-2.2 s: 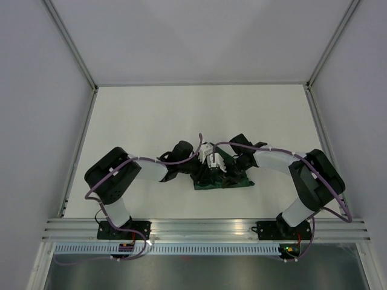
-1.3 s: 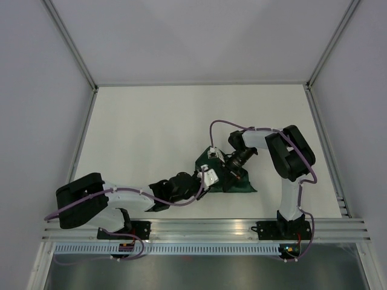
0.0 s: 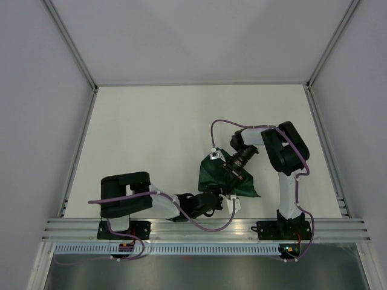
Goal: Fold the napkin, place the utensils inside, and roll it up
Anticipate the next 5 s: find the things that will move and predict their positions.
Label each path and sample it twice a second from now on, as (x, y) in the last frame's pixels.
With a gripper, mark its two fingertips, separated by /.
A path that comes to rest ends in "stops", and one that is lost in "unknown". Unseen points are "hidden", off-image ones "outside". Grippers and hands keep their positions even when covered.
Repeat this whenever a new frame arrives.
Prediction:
robot's left gripper: (223, 185)/(225, 194) (226, 189)/(226, 192) (227, 187)/(228, 190) (224, 185)/(225, 187) (224, 184)/(225, 186) (222, 187)/(223, 188) (219, 183)/(220, 184) (212, 167)/(214, 168) (197, 166)/(200, 168) (215, 182)/(217, 188) (222, 186)/(224, 193)
robot's right gripper: (226, 192)/(226, 192) (227, 192)/(227, 191) (229, 190)/(229, 186) (237, 172)/(238, 163) (235, 190)/(235, 177) (228, 192)/(227, 181) (226, 189)/(226, 185) (224, 187)/(224, 184) (223, 185)/(223, 183) (225, 190)/(225, 188) (226, 192)/(226, 191)

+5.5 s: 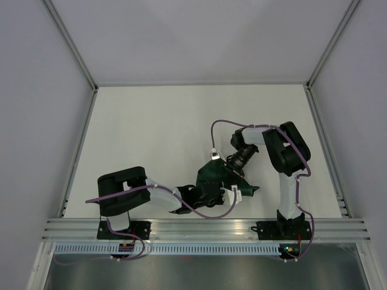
dark green napkin: (223, 179) (226, 176) (229, 175) (227, 174) (225, 172) (223, 173) (221, 172) (221, 171) (224, 170) stops
robot's left gripper: (225, 190)/(225, 190) (226, 186)/(226, 186) (229, 182)/(229, 182) (228, 181)/(228, 181) (228, 181)/(228, 181) (226, 181)/(227, 182) (222, 171)/(224, 172) (200, 145)/(204, 146) (199, 157)/(205, 163) (214, 173)/(219, 183) (223, 174)/(225, 186)
robot's right gripper: (228, 192)/(228, 191) (228, 181)/(229, 175) (238, 169)/(240, 160) (237, 187)/(239, 175) (231, 188)/(231, 176) (229, 184)/(229, 179) (228, 183)/(228, 179) (227, 182)/(227, 178) (228, 179)/(228, 175) (229, 177)/(229, 175) (231, 178)/(231, 176)

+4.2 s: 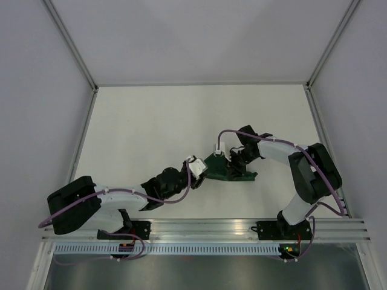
robot's left gripper: (204, 163)/(210, 171) (219, 175)/(222, 187) (225, 173)/(227, 185) (227, 172)/(228, 180) (229, 176)/(230, 179) (228, 175)/(228, 178) (227, 175)/(227, 177) (224, 180)/(225, 181) (223, 180)/(224, 182) (216, 166)/(219, 169) (201, 157)/(205, 160)
robot's right gripper: (228, 178)/(228, 175) (230, 178)/(230, 175) (231, 178)/(231, 176) (232, 179)/(232, 177) (233, 179)/(234, 175) (239, 165)/(241, 157) (239, 184)/(241, 170) (231, 184)/(232, 171) (232, 181)/(232, 179) stops

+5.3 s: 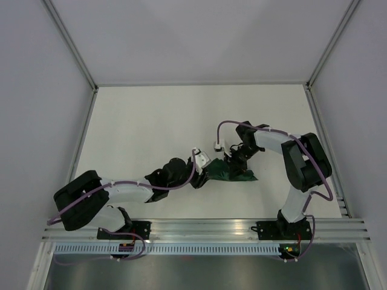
dark green napkin: (226, 172) (226, 173) (226, 173) (227, 173) (229, 172) (228, 172) (226, 175) (224, 179) (224, 180) (223, 180) (224, 176)
robot's left gripper: (207, 168)/(212, 175) (216, 170)/(220, 182) (220, 173)/(222, 181) (223, 175)/(224, 178) (224, 174)/(225, 176) (224, 172)/(225, 174) (224, 176)/(224, 177) (222, 180)/(223, 181) (221, 177)/(223, 180) (212, 159)/(216, 163) (195, 151)/(201, 155)
robot's right gripper: (230, 178)/(230, 176) (229, 179)/(229, 178) (229, 179)/(229, 178) (230, 181)/(231, 177) (235, 169)/(238, 159) (245, 171)/(249, 158) (235, 182)/(237, 168) (230, 184)/(230, 171) (230, 182)/(230, 178) (229, 183)/(229, 180) (229, 180)/(229, 176)

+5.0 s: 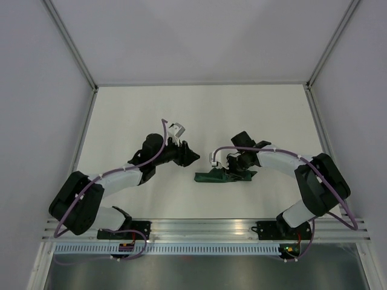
dark green napkin: (224, 176) (224, 175) (225, 175) (226, 175) (227, 175) (229, 176) (233, 174) (236, 169) (238, 164) (237, 160) (237, 157)
robot's left gripper: (194, 151)/(200, 156) (199, 165)/(204, 171) (216, 169)/(221, 179) (221, 172)/(223, 183) (224, 172)/(226, 183) (226, 171)/(227, 181) (230, 174)/(230, 179) (234, 170)/(235, 174) (235, 163)/(239, 167) (236, 160)/(241, 162) (237, 158)/(243, 160)
robot's right gripper: (229, 179)/(229, 176) (229, 179)/(229, 176) (229, 179)/(229, 175) (229, 178)/(229, 175) (230, 178)/(230, 176) (232, 180)/(232, 179) (234, 177)/(235, 175) (232, 150)/(236, 145) (246, 140)/(254, 136) (250, 147)/(260, 144) (247, 152)/(258, 150)

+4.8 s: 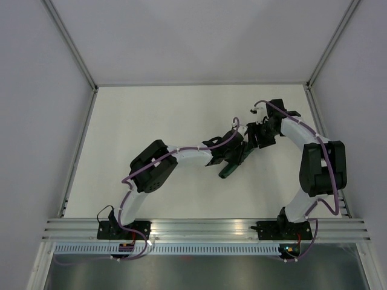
robot's left gripper: (237, 158)/(243, 161) (237, 158)/(243, 160) (235, 159)/(243, 161) (233, 160)/(241, 162) (233, 160)/(241, 162) (233, 160)/(241, 163) (233, 162)/(242, 165) (231, 160)/(240, 163) (229, 160)/(238, 163) (230, 165)/(238, 168) (231, 165)/(238, 168)
robot's right gripper: (249, 149)/(259, 147) (246, 150)/(257, 149) (243, 147)/(253, 146) (242, 145)/(252, 143) (242, 147)/(247, 146) (238, 153)/(246, 151) (237, 154)/(242, 153) (238, 150)/(242, 149) (238, 147)/(242, 145) stops

